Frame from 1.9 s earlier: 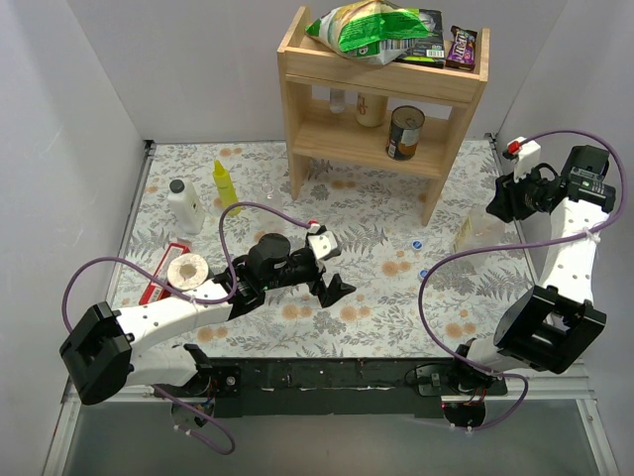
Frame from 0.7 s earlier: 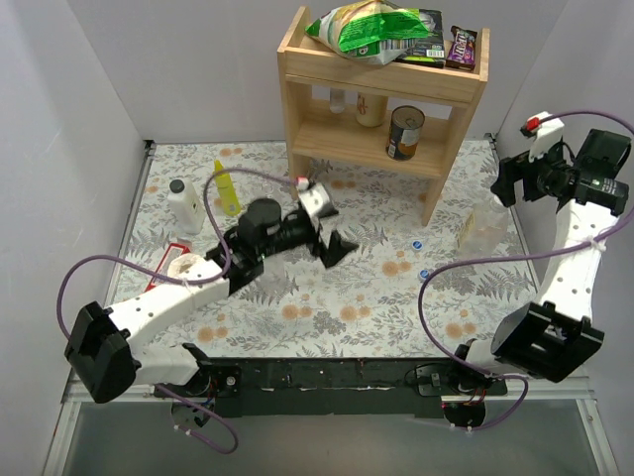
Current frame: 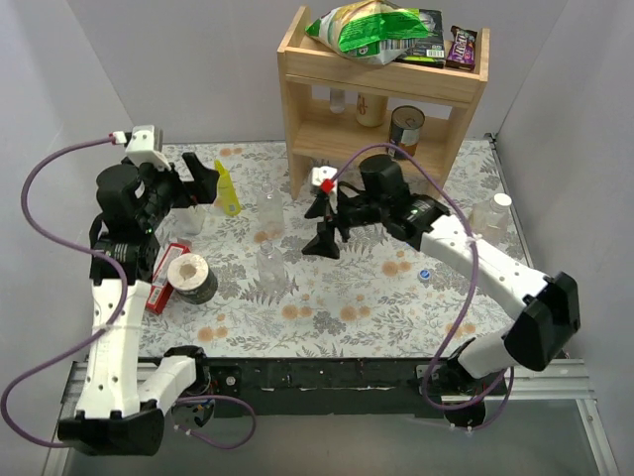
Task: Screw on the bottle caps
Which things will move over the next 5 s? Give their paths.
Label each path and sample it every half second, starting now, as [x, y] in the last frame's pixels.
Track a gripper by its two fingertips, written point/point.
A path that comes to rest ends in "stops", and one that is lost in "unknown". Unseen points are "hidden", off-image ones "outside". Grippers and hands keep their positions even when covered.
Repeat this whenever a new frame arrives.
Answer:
clear plastic bottle: [271, 268] [271, 268] [281, 257] [300, 235] [312, 222] [311, 221] [307, 219] stops
robot's left gripper: [179, 172]/[218, 171] [164, 191]/[204, 188] [180, 201]/[217, 202] [237, 223]/[257, 248] [293, 230]/[305, 261] [313, 236]/[320, 262] [311, 238]/[317, 258] [305, 240]/[313, 258] stops
robot's right gripper: [301, 250]/[304, 217] [261, 266]/[262, 238] [258, 253]/[259, 243] [306, 197]/[309, 187] [308, 200]/[309, 189] [303, 201]/[303, 190] [358, 180]/[372, 156] [418, 262]/[428, 241] [426, 279]/[431, 255] [425, 279]/[429, 258] [422, 282]/[425, 265]

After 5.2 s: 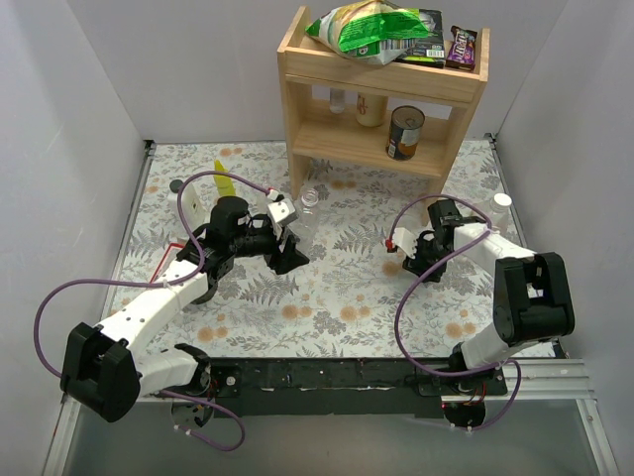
clear plastic bottle: [305, 222] [313, 251] [321, 280] [320, 281] [320, 282] [318, 284] [318, 287] [318, 289] stops
blue bottle cap: hidden hidden [344, 245] [336, 259] [336, 262] hidden hidden hidden hidden hidden hidden
robot's left gripper: [301, 242]/[309, 259] [306, 268]/[311, 288] [322, 287]/[324, 307] [321, 285]/[323, 305] [321, 284]/[323, 304] [319, 286]/[321, 307] [318, 286]/[320, 306] [316, 288]/[318, 308] [314, 290]/[317, 309] stops
robot's right gripper: [423, 280]/[425, 267] [383, 237]/[383, 224] [345, 254]/[340, 241] [339, 268]/[332, 255] [339, 267]/[332, 255] [340, 270]/[333, 259] [343, 267]/[335, 257] [347, 267]/[337, 258] [350, 268]/[341, 260] stops

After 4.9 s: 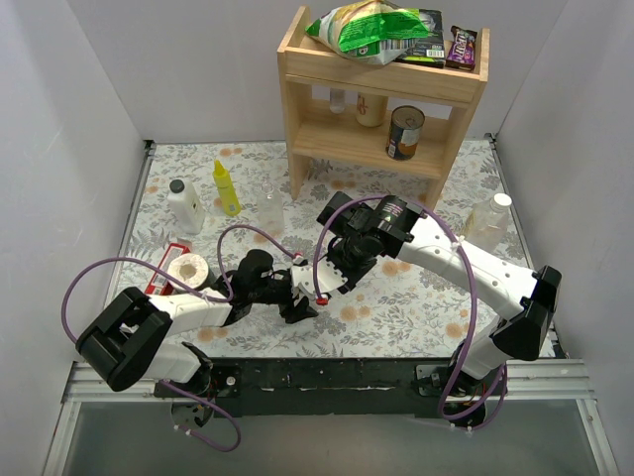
robot's right gripper: [351, 270]/[342, 260] [355, 270]/[344, 259] [346, 258]/[336, 246] [343, 259]/[334, 248] [349, 246]/[342, 235] [347, 245]/[340, 223] [341, 256]/[334, 236] [337, 266]/[330, 247] [334, 263]/[328, 246] [340, 255]/[335, 238] [341, 254]/[336, 238]

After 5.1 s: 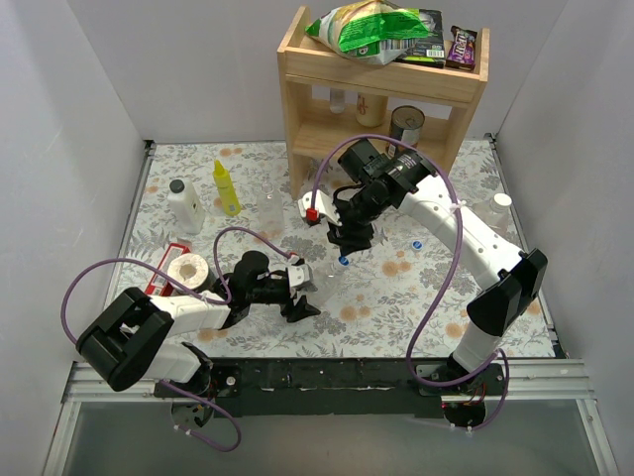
clear plastic bottle: [321, 283] [321, 282] [321, 282] [321, 282] [320, 282] [318, 280] [318, 279] [318, 280] [318, 279] [317, 275] [317, 267]
blue bottle cap: [343, 261] [342, 260] [342, 260] [342, 259] [341, 259] [339, 259] [338, 256] [338, 258] [338, 257] [335, 250] [332, 239]
robot's left gripper: [318, 291]/[321, 310] [317, 291]/[321, 310] [317, 291]/[321, 310] [317, 291]/[320, 310] [315, 290]/[318, 310] [314, 284]/[319, 304] [314, 283]/[319, 303] [313, 284]/[318, 304] [313, 286]/[318, 305] [312, 285]/[318, 304] [313, 279]/[321, 296]
robot's right gripper: [341, 255]/[336, 239] [343, 252]/[339, 236] [339, 257]/[334, 241] [341, 263]/[335, 247] [339, 264]/[334, 249] [334, 252]/[329, 235] [341, 256]/[337, 240] [337, 255]/[333, 239] [336, 255]/[333, 240] [347, 231]/[346, 204] [344, 251]/[340, 220]

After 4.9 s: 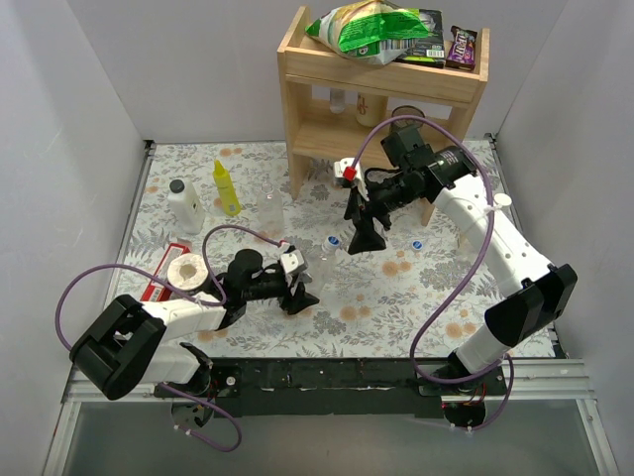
clear plastic bottle: [317, 270] [318, 260] [318, 252] [316, 247] [318, 250] [319, 249] [317, 244] [314, 240] [317, 241] [319, 240] [311, 225]
blue bottle cap: [332, 242] [334, 230] [331, 222] [325, 215] [331, 218] [334, 217] [329, 213] [324, 209] [332, 209] [335, 208] [317, 193]
robot's left gripper: [312, 282]/[319, 299] [317, 273]/[324, 290] [318, 271]/[326, 287] [314, 265]/[324, 279] [319, 267]/[326, 283] [320, 267]/[327, 283] [319, 264]/[327, 279] [313, 260]/[321, 273] [320, 261]/[326, 276] [321, 262]/[328, 276] [313, 251]/[322, 262]
robot's right gripper: [348, 250]/[345, 219] [332, 245]/[328, 216] [330, 246]/[325, 219] [339, 251]/[339, 225] [332, 226]/[332, 196] [328, 236]/[324, 207] [331, 240]/[329, 211] [343, 238]/[346, 213] [327, 225]/[325, 199] [327, 230]/[325, 204] [340, 243]/[341, 218]

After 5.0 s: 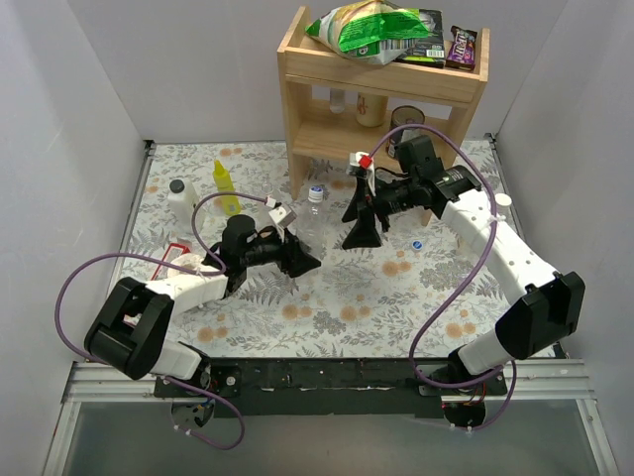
clear plastic bottle: [310, 224] [317, 250] [320, 259] [320, 259] [315, 253] [318, 256] [319, 256] [315, 252] [314, 248] stops
blue bottle cap: [316, 191] [335, 223] [343, 238] [344, 238] [339, 230] [343, 235] [344, 236] [340, 229] [337, 224] [336, 220] [336, 216]
robot's left gripper: [312, 251]/[321, 262] [311, 267]/[315, 284] [310, 271]/[312, 289] [309, 270]/[311, 289] [299, 261]/[308, 278] [304, 268]/[310, 287] [308, 265]/[313, 285] [309, 265]/[314, 284] [297, 257]/[308, 274] [300, 253]/[311, 271] [308, 256]/[319, 274]
robot's right gripper: [342, 244]/[343, 220] [350, 228]/[344, 201] [350, 251]/[338, 228] [344, 248]/[339, 240] [339, 225]/[341, 221] [352, 236]/[346, 206] [346, 248]/[338, 224] [343, 242]/[339, 231] [332, 223]/[335, 220] [345, 219]/[347, 200] [336, 218]/[330, 198]

